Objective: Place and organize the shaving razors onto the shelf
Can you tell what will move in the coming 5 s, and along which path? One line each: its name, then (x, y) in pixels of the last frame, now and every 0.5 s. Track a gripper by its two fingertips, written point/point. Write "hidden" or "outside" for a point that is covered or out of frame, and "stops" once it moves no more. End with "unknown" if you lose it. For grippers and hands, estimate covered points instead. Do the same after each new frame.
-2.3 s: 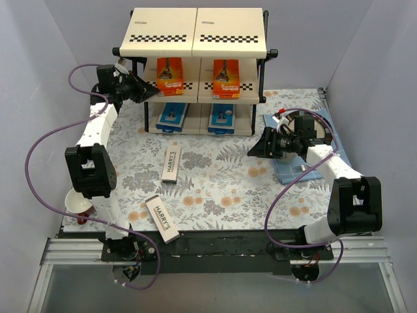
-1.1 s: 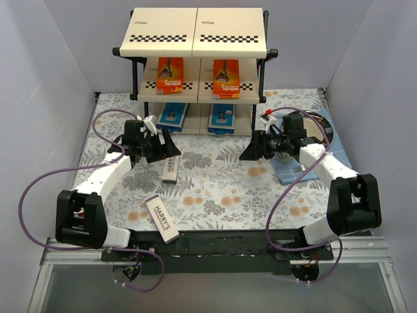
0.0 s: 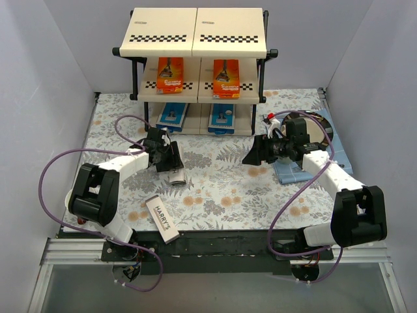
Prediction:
white Harry's razor box: (176, 166) (207, 173) (207, 173) (208, 173) (208, 168) (205, 155) (201, 152) (193, 140) (175, 97) (163, 51) (158, 22)
robot's left gripper: (172, 169)/(183, 166) (195, 176)/(211, 167) (167, 155)/(182, 144) (158, 165)/(172, 152) (173, 184)/(184, 171) (197, 175)/(206, 167) (200, 171)/(205, 167) (190, 160)/(192, 157) (172, 129)/(173, 129) (160, 71)/(161, 71) (157, 48)/(158, 48)
robot's right gripper: (242, 161)/(253, 158) (243, 168)/(258, 163) (209, 168)/(226, 162) (199, 171)/(217, 166) (203, 172)/(213, 169) (197, 151)/(207, 150) (195, 151)/(206, 151) (198, 139)/(216, 137) (220, 135)/(238, 129) (223, 144)/(240, 138) (229, 145)/(247, 140)

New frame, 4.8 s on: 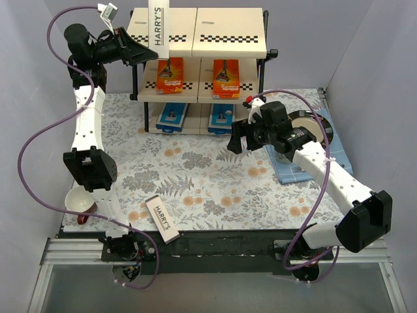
white Harry's razor box: (158, 25) (158, 17) (162, 25) (163, 27) (159, 28) (157, 29) (157, 33) (158, 33) (158, 33) (158, 32) (159, 26)
robot's left gripper: (158, 53)/(158, 53) (157, 43)/(158, 44) (155, 38)/(158, 38) (150, 37)/(155, 35) (148, 41)/(154, 38) (150, 49)/(154, 46) (145, 42)/(152, 36) (135, 51)/(145, 43) (149, 52)/(149, 52) (160, 48)/(160, 48) (163, 40)/(163, 40)
robot's right gripper: (228, 147)/(246, 141) (230, 146)/(248, 140) (230, 146)/(248, 140) (232, 148)/(250, 142) (232, 147)/(250, 142) (232, 147)/(250, 142) (233, 146)/(250, 141) (234, 146)/(251, 141) (237, 146)/(255, 142) (245, 147)/(263, 143) (249, 148)/(268, 145)

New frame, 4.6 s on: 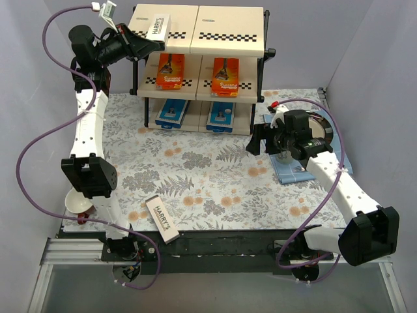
white Harry's razor box: (162, 218) (162, 218) (162, 218) (162, 218) (162, 218) (162, 218) (190, 203) (207, 193) (211, 192) (211, 191) (207, 188)
robot's left gripper: (159, 44)/(160, 44) (164, 41)/(164, 41) (148, 67)/(158, 71) (114, 113)/(135, 106) (94, 122)/(119, 112) (89, 121)/(116, 111) (112, 120)/(134, 114) (151, 141)/(166, 143) (167, 169)/(177, 167) (179, 184)/(180, 183) (194, 196)/(195, 196)
robot's right gripper: (247, 148)/(265, 145) (250, 147)/(268, 145) (247, 148)/(264, 144) (186, 186)/(197, 170) (153, 224)/(164, 205) (154, 221)/(166, 206) (181, 208)/(185, 195) (214, 198)/(206, 185) (210, 179)/(210, 178) (234, 208)/(234, 208) (216, 185)/(216, 185)

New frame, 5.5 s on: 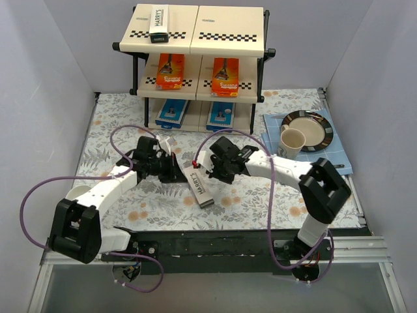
white Harry's razor box: (199, 186) (199, 186) (197, 184) (195, 182) (195, 181) (195, 181) (195, 181) (192, 172) (187, 142) (210, 59) (233, 10)
robot's left gripper: (187, 181)/(187, 181) (179, 162)/(180, 161) (188, 166)/(188, 166) (184, 167)/(185, 167) (177, 154)/(178, 154) (157, 152)/(158, 151) (152, 153)/(153, 153) (153, 155)/(154, 154) (152, 151)/(153, 151) (145, 142)/(146, 142) (145, 144)/(146, 144)
robot's right gripper: (220, 180)/(220, 180) (215, 202)/(215, 202) (212, 208)/(212, 208) (211, 202)/(211, 202) (207, 199)/(214, 179) (205, 193)/(215, 177) (203, 198)/(214, 183) (205, 194)/(212, 183) (198, 157)/(205, 145) (210, 66)/(225, 56) (223, 33)/(240, 29)

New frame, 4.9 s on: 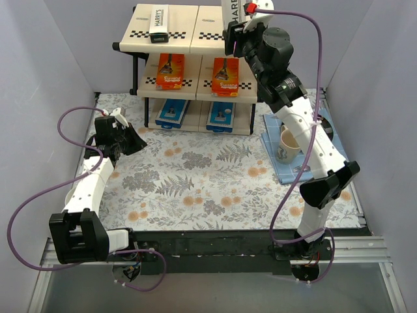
white Harry's razor box: (234, 9) (231, 11) (228, 16) (223, 25) stops
robot's left gripper: (145, 144)/(146, 143) (144, 145)/(145, 145) (143, 146)/(144, 145) (142, 147)/(143, 147) (146, 116)/(147, 115) (210, 55)/(211, 55) (215, 41)/(216, 41) (213, 36)/(214, 36) stops
robot's right gripper: (224, 31)/(241, 26) (221, 34)/(238, 30) (221, 39)/(236, 36) (219, 38)/(238, 35) (223, 34)/(242, 31) (254, 16)/(267, 15) (247, 27)/(257, 26) (240, 33)/(250, 32) (234, 34)/(245, 32) (231, 38)/(241, 36) (232, 39)/(243, 36)

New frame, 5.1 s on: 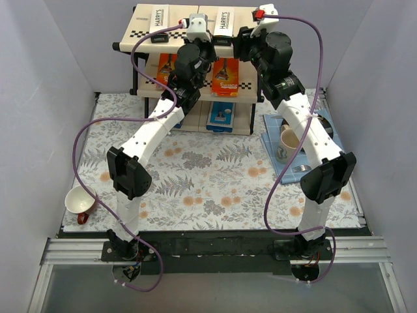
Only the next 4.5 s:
robot's left gripper: (211, 36)/(213, 36) (155, 7)/(188, 8) (134, 24)/(166, 24) (141, 30)/(170, 29) (147, 32)/(175, 30) (143, 31)/(168, 29) (150, 30)/(168, 30) (147, 30)/(162, 32) (148, 31)/(163, 32) (151, 29)/(168, 29)
robot's right gripper: (232, 39)/(243, 36) (253, 31)/(268, 30) (253, 36)/(269, 34) (254, 38)/(271, 36) (258, 41)/(275, 39) (259, 41)/(276, 38) (258, 46)/(275, 43) stops

